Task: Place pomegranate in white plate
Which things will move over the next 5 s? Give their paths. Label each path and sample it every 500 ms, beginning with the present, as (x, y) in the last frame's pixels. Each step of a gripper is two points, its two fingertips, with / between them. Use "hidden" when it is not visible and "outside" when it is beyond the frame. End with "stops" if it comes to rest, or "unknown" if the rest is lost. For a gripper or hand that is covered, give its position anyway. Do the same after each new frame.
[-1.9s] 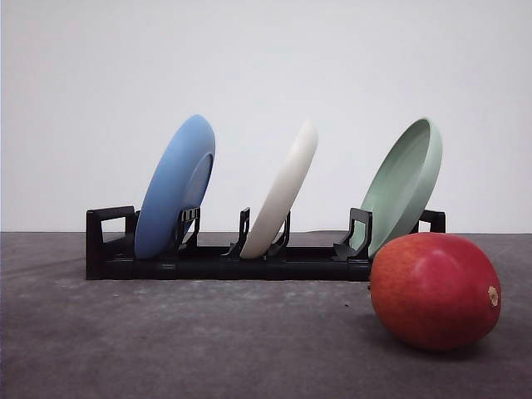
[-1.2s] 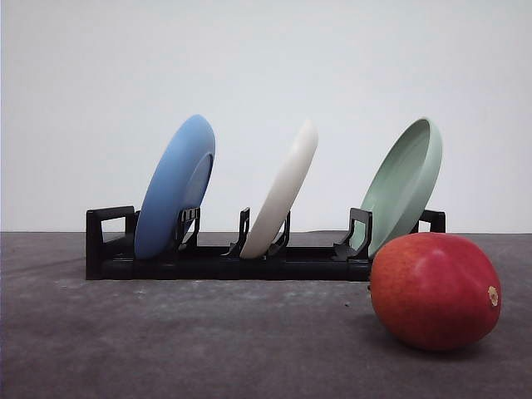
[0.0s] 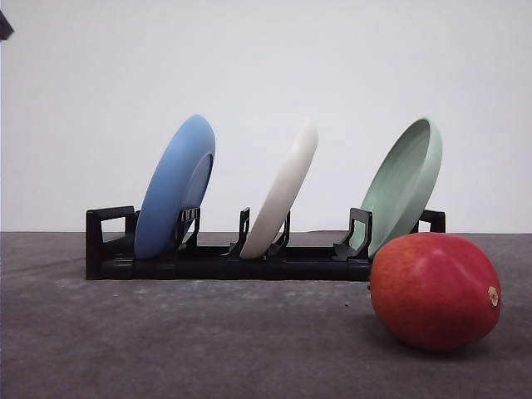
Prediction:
white plate: (280, 190) (280, 190) (280, 190) (280, 190) (280, 190) (280, 190) (275, 185) (277, 153) (269, 82) (205, 44) (133, 95)
left gripper: (0, 60)/(11, 34) (31, 28)/(64, 9) (136, 44)/(177, 25) (241, 105)/(288, 96) (280, 153)/(330, 155) (292, 167)/(321, 172) (289, 160)/(309, 167) (290, 120)/(309, 128) (279, 25)/(299, 32) outside (125, 62)/(146, 63)

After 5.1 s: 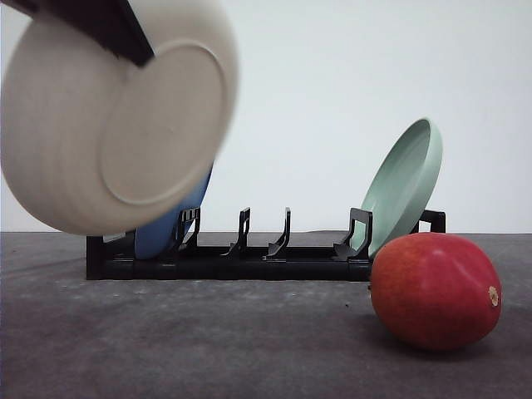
white plate: (119, 110) (173, 227) (201, 282) (201, 297) (200, 312) (200, 318) stops
red pomegranate: (435, 291) (435, 291) (435, 291) (435, 291) (435, 291) (435, 291) (435, 291) (435, 291) (435, 291) (437, 292) (435, 228)
left gripper: (125, 62)/(146, 63) (175, 228)/(186, 250) (193, 264)/(206, 286) (165, 200)/(194, 204) (138, 136)/(181, 122) (48, 137)/(101, 122) (0, 141)/(48, 126) stops
right gripper: outside outside outside outside outside outside outside (501, 129)/(530, 151) (396, 204)/(475, 223) (377, 296)/(482, 289) (380, 237)/(484, 223)

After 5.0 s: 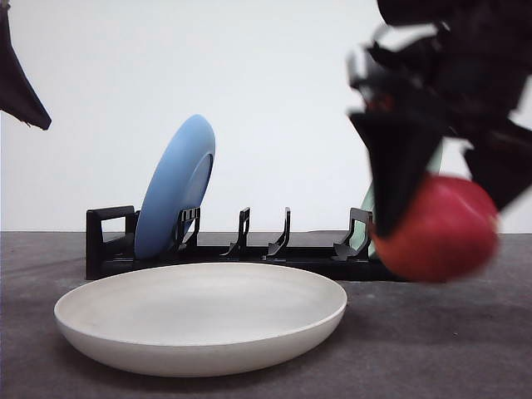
red pomegranate: (435, 228) (275, 235) (224, 268) (216, 273) stops
left gripper: (0, 142)/(47, 127) (0, 142)/(47, 127) (0, 142)/(47, 127) (0, 142)/(47, 127) (0, 142)/(47, 127) (0, 144)/(40, 130) (0, 148)/(25, 134) (0, 152)/(10, 138) outside outside outside
right gripper: (380, 237)/(484, 223) (225, 245)/(316, 236) (172, 281)/(265, 262) (156, 240)/(258, 237) (243, 166)/(330, 189) (385, 172)/(459, 196) (423, 174)/(488, 199) (460, 177)/(517, 202) (480, 179)/(530, 204) (470, 165)/(530, 190) (456, 143)/(530, 169)

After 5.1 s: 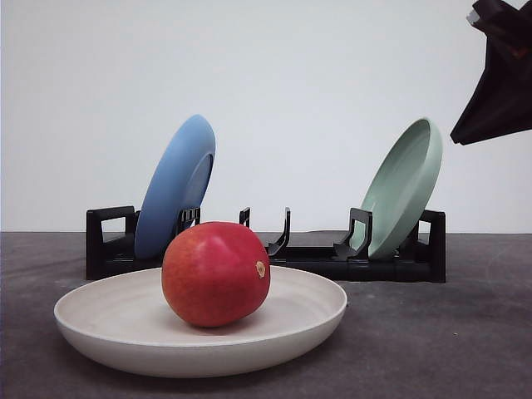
right gripper: (455, 140)/(530, 166) (481, 131)/(530, 158) outside outside outside outside outside outside outside outside outside

